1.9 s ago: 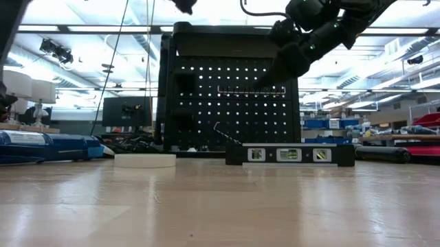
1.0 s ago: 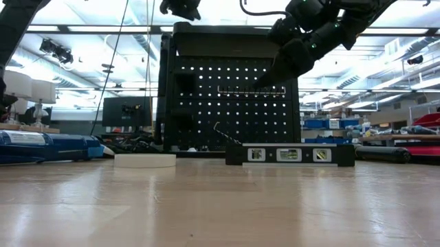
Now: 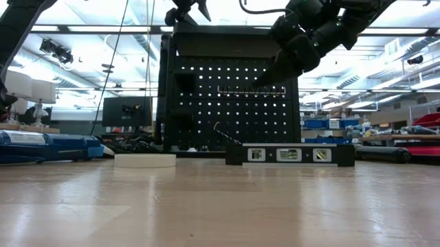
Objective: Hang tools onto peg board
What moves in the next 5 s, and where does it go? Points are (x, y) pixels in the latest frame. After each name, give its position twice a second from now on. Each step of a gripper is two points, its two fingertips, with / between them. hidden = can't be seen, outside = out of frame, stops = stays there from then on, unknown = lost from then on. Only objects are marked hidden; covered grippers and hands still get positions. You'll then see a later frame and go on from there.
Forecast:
robot's left gripper: (200, 26)/(210, 19) (207, 17)/(218, 9) (197, 18)/(207, 19) (205, 25)/(215, 26) (193, 22)/(203, 27) (175, 4)/(185, 11) (184, 10)/(195, 8) (181, 22)/(194, 19) (182, 33)/(197, 30) (183, 32)/(190, 31) (188, 28)/(189, 28)

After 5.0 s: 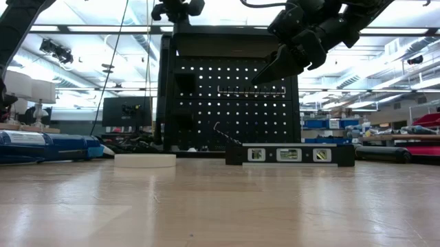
clear safety glasses: hidden (211, 8) (202, 29) (183, 89) (171, 138) (162, 145) (160, 148) stops
robot's left gripper: (188, 28)/(189, 28) outside (189, 0)/outside (175, 56)/(175, 56) (173, 102)/(172, 103) (184, 92)/(184, 95) (232, 82)/(235, 90) (224, 86)/(228, 91) (213, 62)/(218, 63) (210, 64)/(214, 65) (212, 65)/(216, 64)
robot's right gripper: (258, 80)/(253, 82) (259, 83)/(255, 84) (275, 102)/(270, 103) (286, 110)/(280, 112) (283, 109)/(278, 110) (281, 107)/(276, 108) (269, 102)/(267, 102) (258, 56)/(258, 58) outside (253, 12)/(256, 15) (257, 29)/(260, 34)

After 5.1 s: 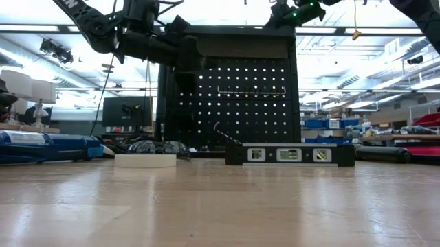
robot's right gripper: (257, 31)/(260, 35) (251, 27)/(254, 32) (246, 37)/(249, 42) (247, 41)/(251, 46) (243, 35)/(246, 42) (239, 16)/(239, 24) (249, 24)/(250, 30) (253, 35)/(255, 41) (253, 30)/(254, 37) (253, 35)/(255, 42) (252, 40)/(253, 42)

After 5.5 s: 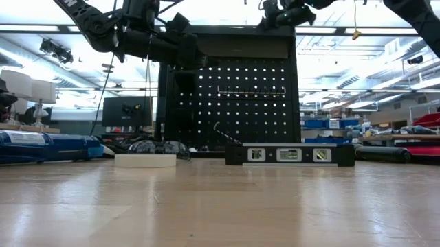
robot's right gripper: (247, 33)/(247, 35) (242, 22)/(243, 23) (247, 29)/(248, 29) (250, 35)/(250, 35) (260, 34)/(261, 34) (259, 26)/(260, 25) (252, 22)/(254, 22) (256, 25)/(257, 26) (257, 27)/(258, 32) (250, 25)/(251, 30) (245, 39)/(247, 43)

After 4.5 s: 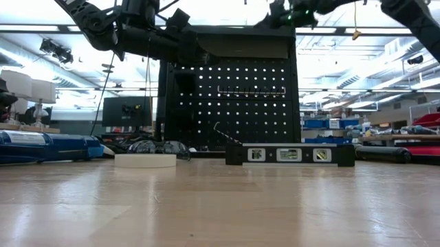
robot's left gripper: (216, 61)/(220, 60) (217, 59)/(220, 58) (216, 60)/(220, 59) (216, 59)/(220, 59) (216, 60)/(220, 60) (216, 60)/(220, 60) (216, 60)/(220, 60) (217, 54)/(221, 54) (217, 53)/(221, 53) (216, 56)/(220, 56) (215, 52)/(219, 50)
robot's right gripper: (250, 25)/(251, 30) (245, 39)/(247, 43) (244, 37)/(245, 42) (242, 22)/(243, 27) (247, 27)/(250, 30) (256, 36)/(260, 38) (267, 30)/(274, 30) (253, 21)/(258, 21) (257, 24)/(259, 24) (258, 16)/(259, 16) (267, 21)/(268, 21)

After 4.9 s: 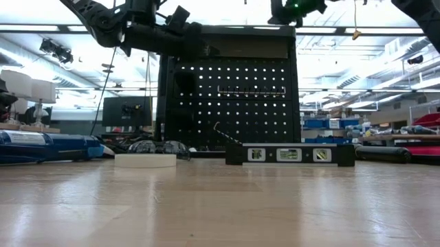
robot's right gripper: (267, 20)/(268, 20) (266, 24)/(267, 26) (249, 14)/(250, 18) (250, 31)/(251, 35) (244, 36)/(245, 40) (246, 36)/(247, 42) (247, 39)/(249, 46) (247, 46)/(250, 51) (243, 36)/(243, 42) (244, 42)/(246, 47) (247, 48)/(248, 50)

